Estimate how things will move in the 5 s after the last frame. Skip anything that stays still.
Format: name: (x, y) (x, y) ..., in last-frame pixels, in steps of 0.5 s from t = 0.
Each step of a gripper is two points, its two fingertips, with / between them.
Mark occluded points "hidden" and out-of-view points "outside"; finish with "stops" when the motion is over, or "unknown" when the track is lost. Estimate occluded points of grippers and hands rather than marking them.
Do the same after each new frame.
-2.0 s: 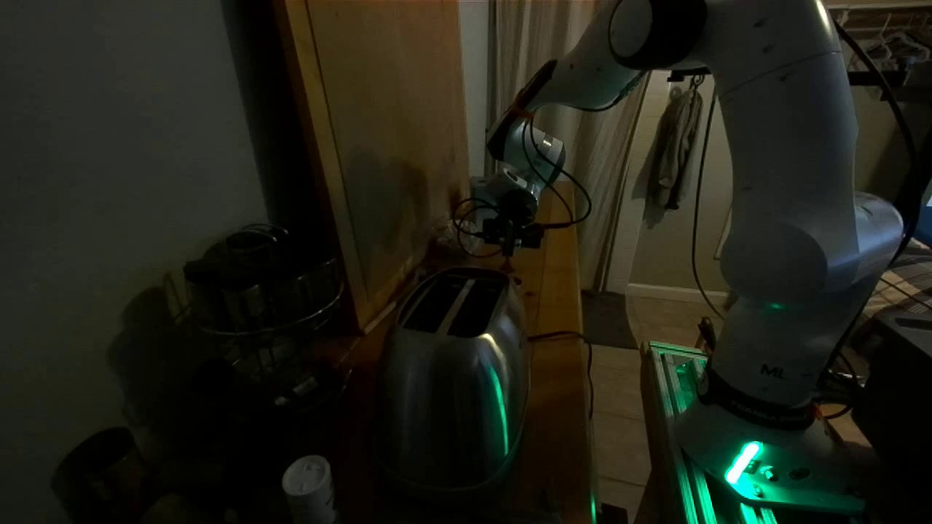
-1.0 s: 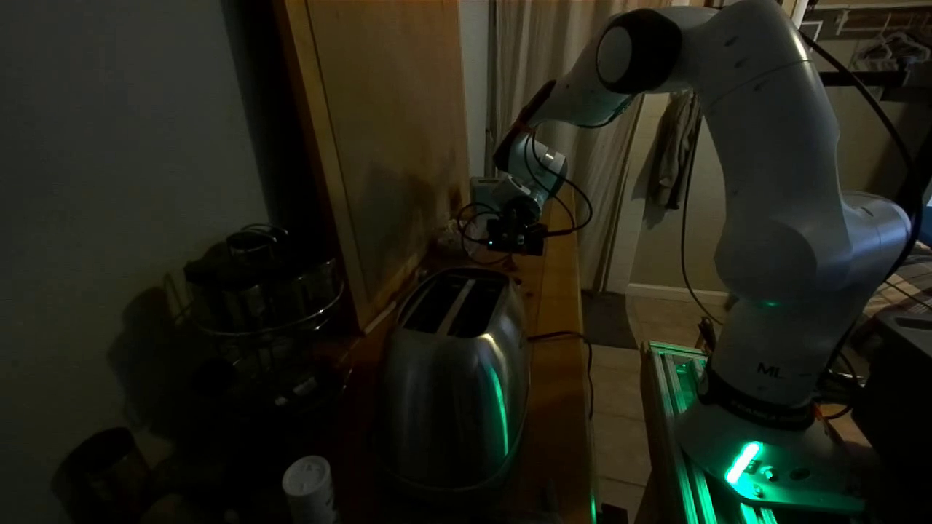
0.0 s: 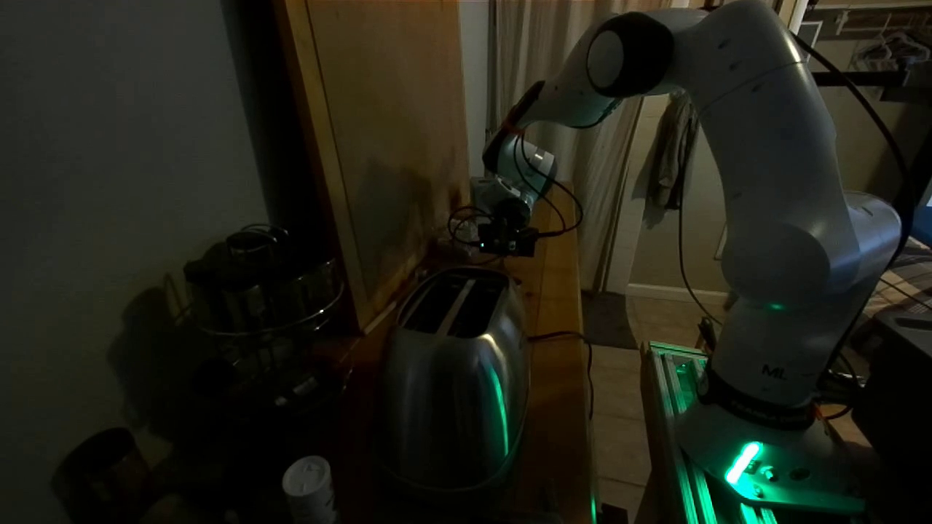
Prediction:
gripper: (504, 255)/(507, 255) (489, 261)/(493, 261) stops

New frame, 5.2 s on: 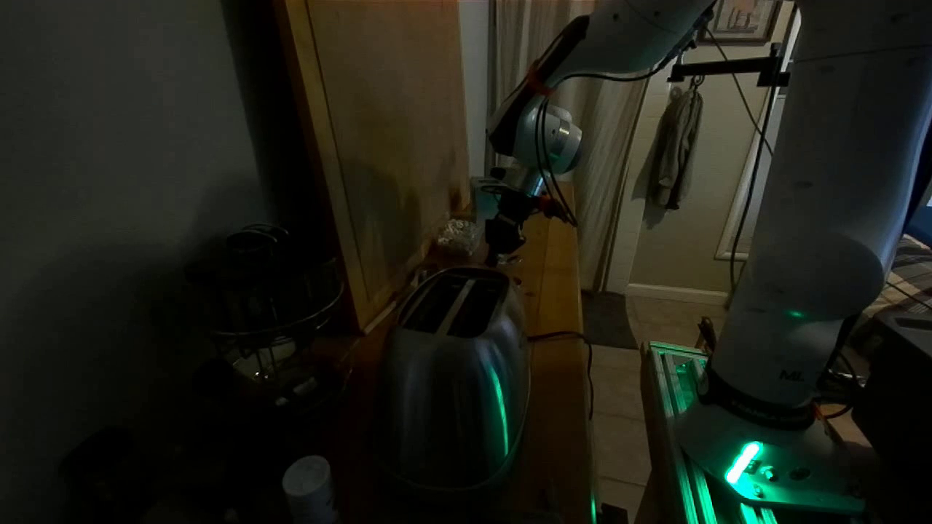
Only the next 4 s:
gripper: (490, 265)/(492, 266) (490, 265)/(492, 266) (487, 263)/(489, 265) (487, 263)/(489, 264) (487, 263)/(489, 265) (485, 261)/(491, 267) (481, 251)/(498, 265) (477, 254)/(504, 269) (467, 236)/(497, 253)

